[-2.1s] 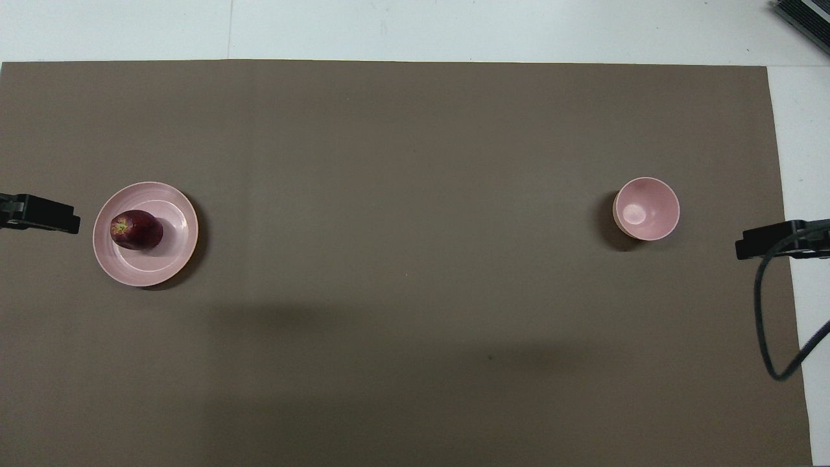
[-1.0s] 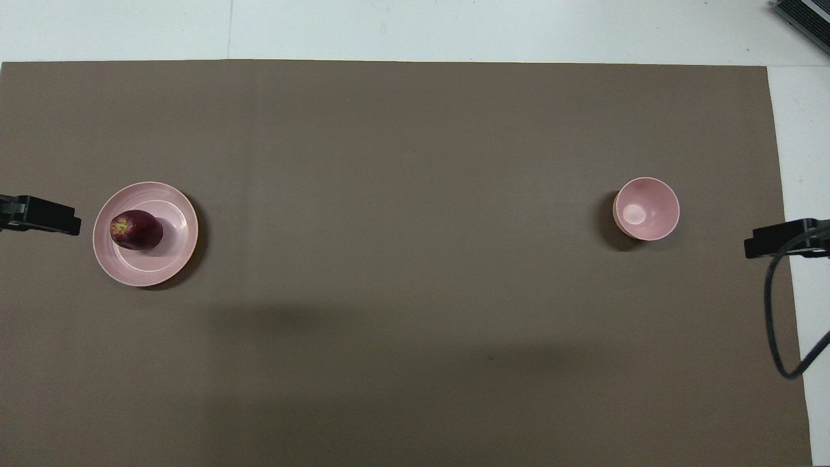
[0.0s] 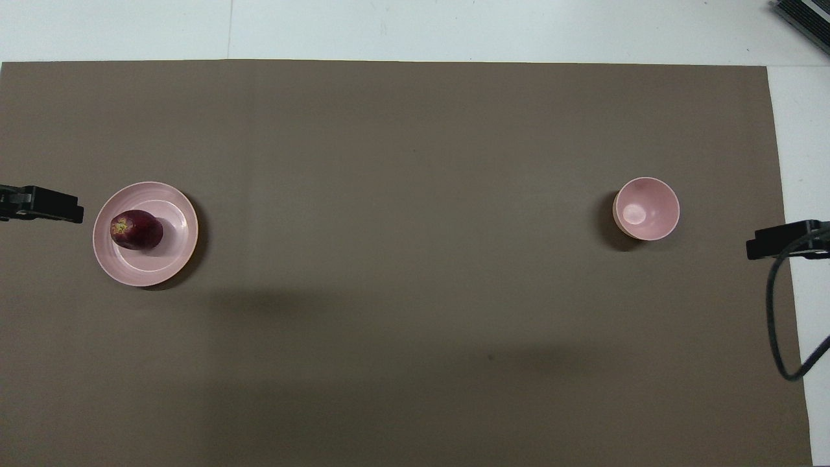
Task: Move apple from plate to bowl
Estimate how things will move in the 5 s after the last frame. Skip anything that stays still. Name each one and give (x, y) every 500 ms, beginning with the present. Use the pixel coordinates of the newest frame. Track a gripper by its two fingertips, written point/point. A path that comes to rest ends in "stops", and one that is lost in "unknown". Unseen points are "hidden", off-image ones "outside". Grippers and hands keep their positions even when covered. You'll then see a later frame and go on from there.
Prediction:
dark red apple: (136, 230) (136, 230) (136, 230) (136, 230) (136, 230) (135, 226) (135, 207) (205, 201) (244, 216) (284, 246) (373, 259)
robot's left gripper: (74, 213)/(4, 212) (90, 213)/(28, 215) (108, 217)/(50, 218) (149, 224)/(99, 226) (161, 229)/(113, 231) (157, 231)/(118, 236) (152, 205)/(112, 209) (222, 198)/(183, 204) (271, 211)/(233, 222) (308, 242)/(275, 261) (397, 241)/(372, 280)
robot's right gripper: (829, 252)/(754, 251) (819, 254)/(744, 254) (814, 249)/(740, 249) (810, 250)/(736, 250) (808, 250)/(735, 251) (807, 251)/(733, 252) (789, 252)/(719, 252) (726, 246)/(670, 249) (652, 249)/(612, 254) (591, 259)/(561, 262) (519, 255)/(507, 248)

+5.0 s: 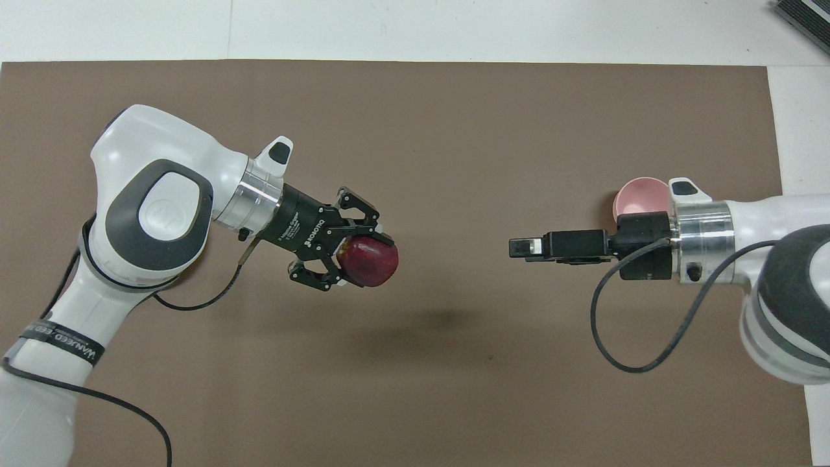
dark red apple: (368, 259) (436, 256) (489, 272) (524, 282) (530, 282) (534, 283) (536, 284) (556, 287) (603, 275) (630, 248) (652, 212)
robot's left gripper: (391, 242)/(366, 279) (454, 230)/(437, 282) (510, 249)/(501, 305) (537, 250)/(536, 307) (542, 250)/(543, 307) (546, 253)/(547, 310) (544, 254)/(546, 310) (516, 233)/(517, 304) (412, 213)/(397, 273) (340, 226)/(303, 262) (265, 223)/(215, 225)
robot's right gripper: (523, 255)/(509, 249) (507, 255)/(502, 242) (508, 261)/(504, 248) (521, 272)/(522, 260) (533, 284)/(536, 272) (533, 295)/(534, 285) (529, 295)/(529, 287) (558, 298)/(550, 289) (611, 287)/(590, 279) (646, 256)/(616, 251) (673, 215)/(636, 218)

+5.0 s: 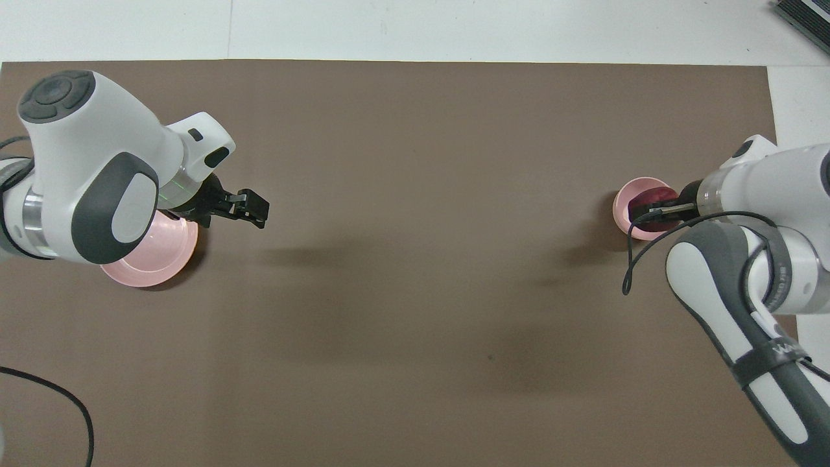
robot's left gripper: (260, 222)/(210, 222) (216, 211)/(156, 201) (171, 226)/(102, 216) (147, 221)/(76, 217) (137, 221)/(65, 217) (94, 218)/(19, 219) (77, 220)/outside stops
robot's right gripper: (675, 213)/(637, 217) (679, 203)/(642, 208) (676, 207)/(639, 211) (669, 211)/(633, 214) (679, 201)/(631, 205) (721, 193)/(664, 199) (757, 210)/(691, 216) (813, 224)/(737, 230) (813, 241)/(737, 246) (811, 242)/(736, 252) (811, 243)/(736, 253)

